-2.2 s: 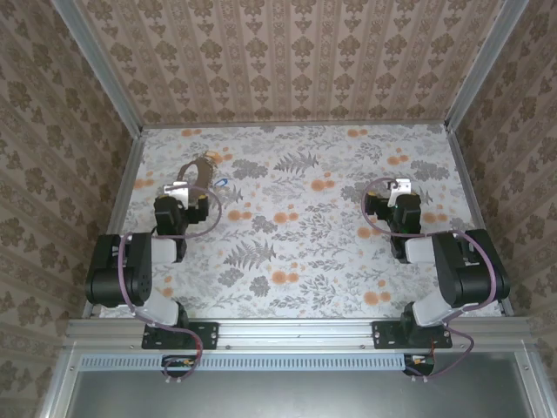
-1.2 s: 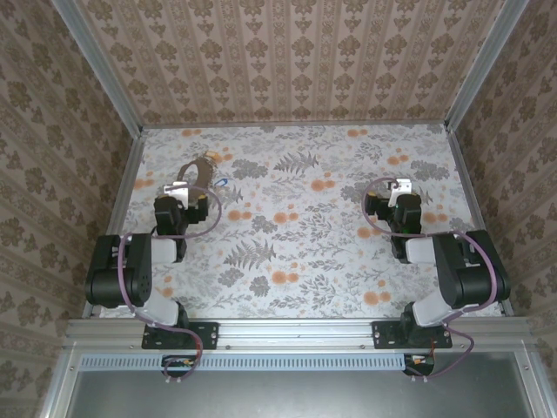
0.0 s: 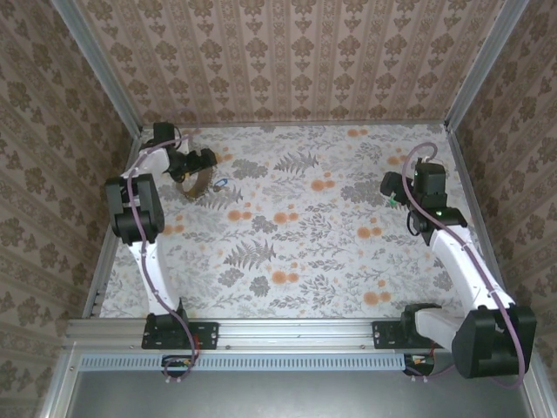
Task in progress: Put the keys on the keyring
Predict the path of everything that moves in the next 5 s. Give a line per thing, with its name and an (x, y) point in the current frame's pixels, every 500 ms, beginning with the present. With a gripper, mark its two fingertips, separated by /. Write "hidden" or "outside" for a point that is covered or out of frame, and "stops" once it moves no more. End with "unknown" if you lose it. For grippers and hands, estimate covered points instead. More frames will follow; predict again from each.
large metal keyring with tags: (198, 178) (200, 178) (242, 200) (255, 211) (266, 220) (278, 229) stops
key with green tag: (393, 198) (393, 198) (393, 198) (393, 198) (393, 198) (393, 198) (380, 193) (315, 202) (292, 230) stops
robot's left gripper: (192, 173)/(214, 164) (209, 178)/(231, 170) (249, 196)/(273, 195) (284, 224)/(309, 232) (255, 193)/(282, 204) (242, 204)/(268, 220) (246, 205)/(269, 223) (259, 195)/(269, 210) (275, 218)/(277, 232) (281, 222)/(281, 229) (282, 224)/(283, 227)
robot's right gripper: (391, 179)/(422, 191) (393, 181)/(424, 193) (392, 181)/(421, 194) (403, 187)/(413, 195) (400, 186)/(407, 191) (396, 192)/(398, 193) (386, 181)/(387, 181) (312, 197)/(312, 196) (291, 228)/(291, 227) stops

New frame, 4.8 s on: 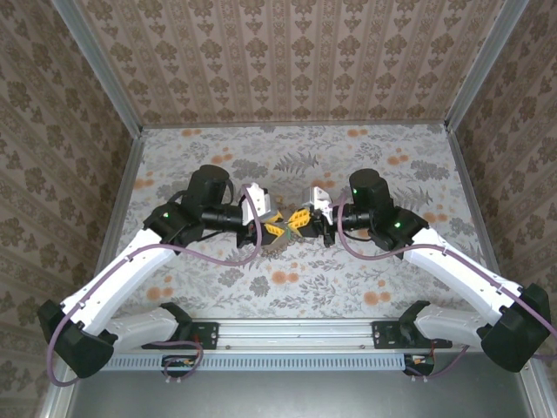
key with green tag: (288, 230) (288, 227) (290, 225) (291, 224) (291, 226) (295, 229) (296, 231) (298, 233) (303, 236) (311, 240) (319, 245)
robot's left gripper: (282, 220)/(283, 232) (284, 219)/(285, 226) (286, 221)/(286, 221) (286, 222)/(286, 222) (287, 223)/(287, 223) (290, 225)/(290, 225) (291, 225)/(291, 225) (294, 226)/(294, 226) (297, 219)/(296, 234) (270, 208)/(279, 230) (268, 233)/(275, 245)
robot's right gripper: (289, 225)/(289, 224) (289, 223)/(289, 222) (293, 226)/(294, 218) (298, 233)/(297, 223) (301, 233)/(300, 223) (295, 224)/(295, 219) (295, 227)/(295, 222) (297, 229)/(297, 222) (300, 228)/(300, 227) (323, 232)/(323, 231) (324, 245)/(325, 244)

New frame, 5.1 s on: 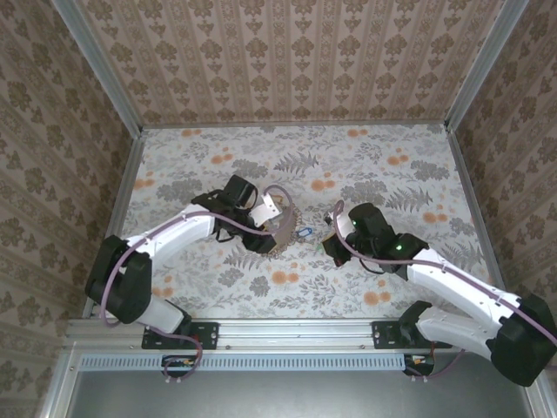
robot's left gripper: (266, 234)/(273, 245) (274, 256)/(281, 260) (258, 243)/(268, 244) (245, 236)/(254, 235) (244, 236)/(254, 235) (234, 236)/(244, 234) (228, 243)/(238, 240) stops
robot's right gripper: (323, 243)/(323, 243) (322, 252)/(322, 252) (328, 251)/(329, 250) (330, 250)/(331, 249) (327, 237)/(334, 235) (296, 244)/(302, 239) (277, 249)/(285, 244) (278, 250)/(288, 245) (285, 246)/(293, 243) stops

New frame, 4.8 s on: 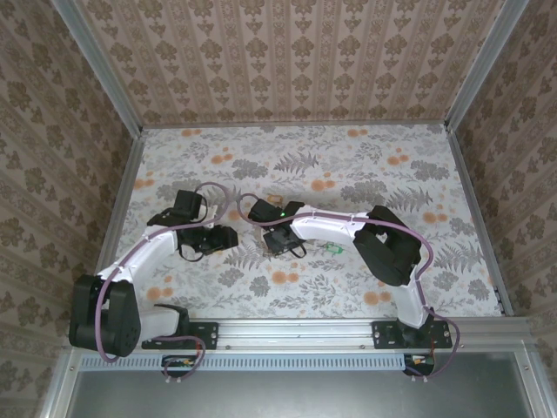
large metal keyring with tags: (278, 230) (278, 230) (280, 231) (281, 232) (281, 232) (281, 232) (281, 232) (281, 232) (280, 232) (274, 235) (277, 246)
robot's left gripper: (226, 247)/(237, 243) (226, 246)/(237, 243) (225, 241)/(236, 238) (225, 239)/(235, 237) (225, 238)/(236, 236) (225, 238)/(236, 236) (227, 231)/(238, 230) (228, 232)/(238, 231) (229, 231)/(239, 230) (239, 214)/(247, 222) (250, 219)/(256, 233)
robot's right gripper: (280, 246)/(288, 243) (287, 246)/(293, 244) (291, 243)/(295, 241) (295, 242)/(300, 241) (294, 245)/(299, 243) (293, 245)/(297, 244) (292, 247)/(296, 245) (291, 247)/(296, 245) (290, 246)/(291, 246) (275, 234)/(276, 233) (270, 231)/(270, 230)

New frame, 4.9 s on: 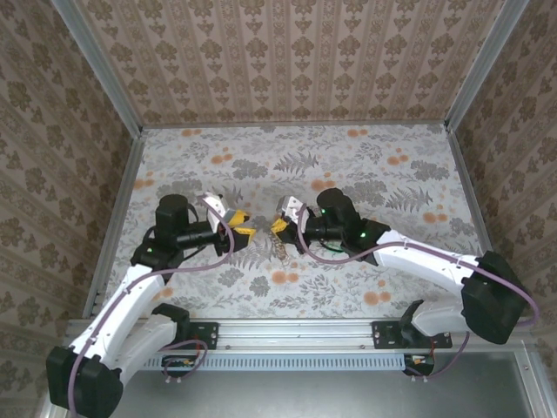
large metal keyring with tags: (278, 244) (273, 257) (274, 261) (269, 260) (265, 262) (274, 257) (275, 255) (275, 257) (274, 264) (273, 270) (274, 272)
robot's left gripper: (249, 218)/(255, 231) (260, 225)/(265, 241) (260, 232)/(262, 245) (264, 239)/(265, 243) (264, 243)/(265, 244) (266, 231)/(268, 242) (267, 229)/(269, 238) (270, 237)/(270, 238) (267, 241)/(267, 241) (270, 252)/(270, 252) (274, 253)/(274, 253)
robot's right gripper: (272, 230)/(272, 229) (267, 240)/(267, 239) (269, 241)/(269, 240) (268, 240)/(268, 239) (271, 243)/(271, 242) (272, 237)/(272, 236) (272, 234)/(272, 234) (273, 234)/(273, 233) (279, 247)/(279, 238) (284, 259)/(283, 248) (277, 255)/(277, 251)

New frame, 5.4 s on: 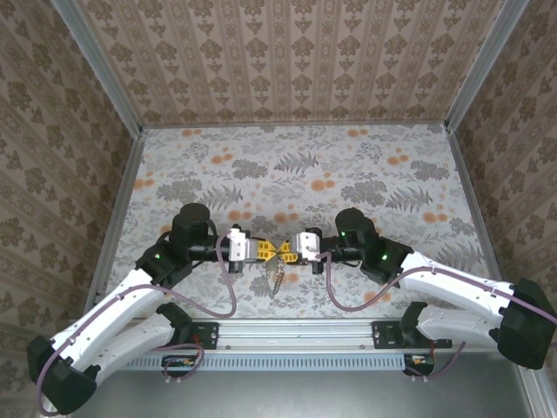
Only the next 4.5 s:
large metal keyring with tags: (275, 273) (277, 271) (282, 271) (283, 270) (282, 269) (284, 266) (285, 266) (286, 265) (283, 265) (277, 265)
robot's right gripper: (278, 256)/(278, 252) (283, 254)/(283, 249) (283, 255)/(283, 251) (281, 254)/(281, 249) (284, 251)/(284, 250) (284, 248)/(284, 247) (284, 247)/(284, 246) (284, 249)/(284, 248) (297, 245)/(300, 229) (326, 235)/(331, 220)

